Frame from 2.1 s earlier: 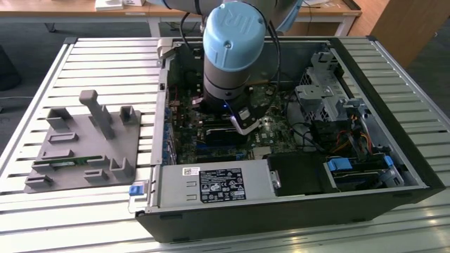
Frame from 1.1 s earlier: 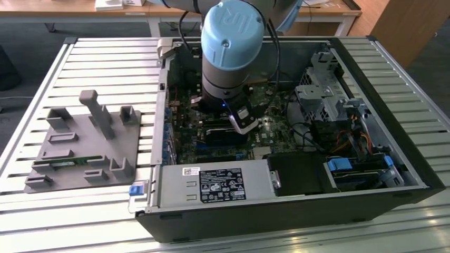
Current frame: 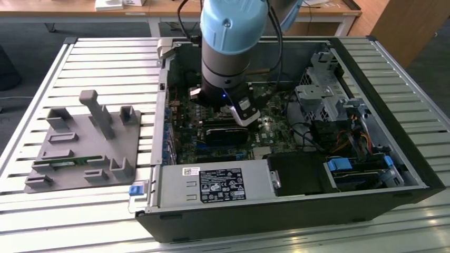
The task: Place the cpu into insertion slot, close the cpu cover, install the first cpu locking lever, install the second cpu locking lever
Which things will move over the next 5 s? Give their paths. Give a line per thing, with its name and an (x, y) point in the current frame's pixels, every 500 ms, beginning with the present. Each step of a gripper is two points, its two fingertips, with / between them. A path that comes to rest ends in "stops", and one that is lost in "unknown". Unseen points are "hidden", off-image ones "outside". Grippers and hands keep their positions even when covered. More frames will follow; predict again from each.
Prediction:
gripper: (216, 113)/(216, 113) (217, 108)/(216, 108) (217, 105)/(217, 105) (226, 104)/(226, 104) (229, 105)/(229, 105) (229, 109)/(229, 109) (230, 112)/(230, 112) (228, 114)/(228, 114) (225, 115)/(225, 115) stops

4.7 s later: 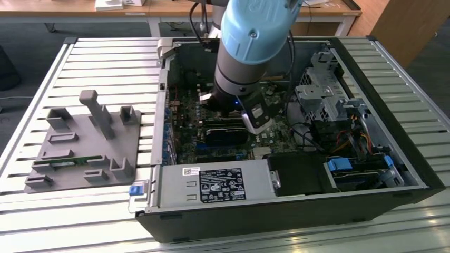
gripper: (224, 118)/(224, 118) (225, 119)/(224, 119) (224, 119)/(224, 119) (223, 121)/(223, 121) (222, 123)/(221, 123) (221, 123)/(221, 123) (220, 123)/(220, 123) stops

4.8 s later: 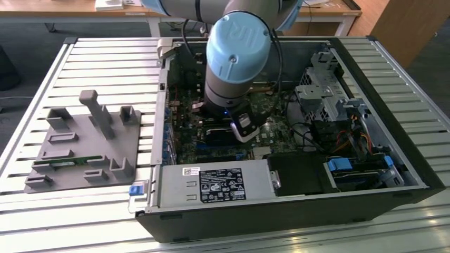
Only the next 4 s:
gripper: (217, 123)/(217, 123) (217, 124)/(216, 124) (216, 124)/(216, 124) (216, 123)/(216, 123) (215, 122)/(215, 122) (215, 122)/(214, 122) (215, 120)/(214, 120) (215, 117)/(214, 117) (215, 113)/(214, 113)

